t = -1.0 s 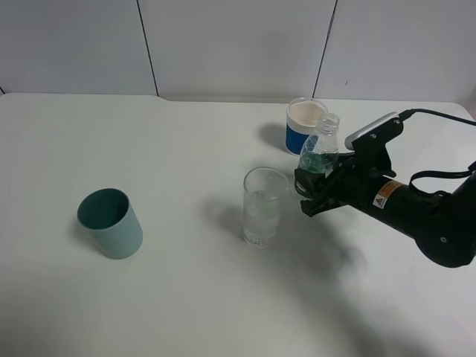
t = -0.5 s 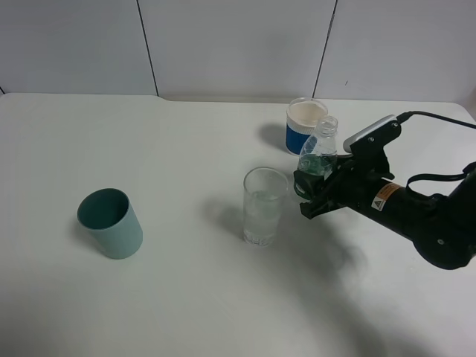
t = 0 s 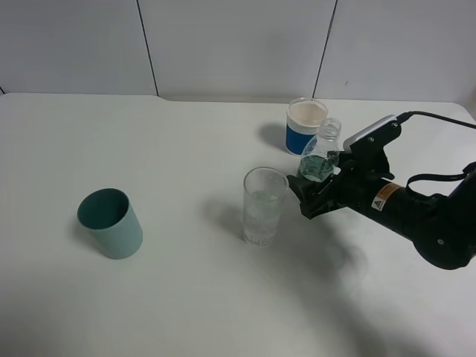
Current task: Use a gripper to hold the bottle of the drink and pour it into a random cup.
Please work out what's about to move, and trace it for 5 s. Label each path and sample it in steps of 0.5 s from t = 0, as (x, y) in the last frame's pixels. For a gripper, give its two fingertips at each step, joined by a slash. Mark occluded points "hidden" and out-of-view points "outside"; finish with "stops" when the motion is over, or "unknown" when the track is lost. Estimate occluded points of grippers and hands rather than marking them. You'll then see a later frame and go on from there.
black gripper: (289, 178)/(329, 154) (302, 158)/(349, 133) (350, 94)/(410, 73) (408, 61)/(475, 41) outside outside outside outside outside outside outside

